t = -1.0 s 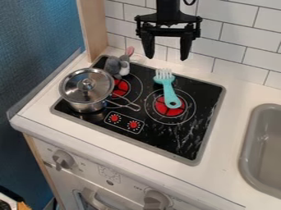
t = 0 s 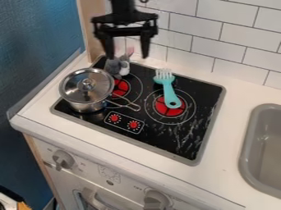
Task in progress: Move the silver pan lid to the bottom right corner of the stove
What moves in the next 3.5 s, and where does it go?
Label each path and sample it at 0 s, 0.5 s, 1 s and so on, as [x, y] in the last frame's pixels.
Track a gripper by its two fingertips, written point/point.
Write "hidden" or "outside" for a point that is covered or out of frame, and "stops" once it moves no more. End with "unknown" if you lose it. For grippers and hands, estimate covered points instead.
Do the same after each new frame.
silver pan lid: [86, 85] [86, 85] [86, 85] [87, 85] [108, 86] [135, 86] [157, 101] [172, 139]
black robot gripper: [111, 59]/[144, 58] [73, 73]/[107, 70] [67, 84]/[99, 81] [79, 88]/[97, 86] [103, 88]/[116, 87] [128, 88]/[141, 88] [149, 102]/[162, 103] [165, 138]/[177, 142]

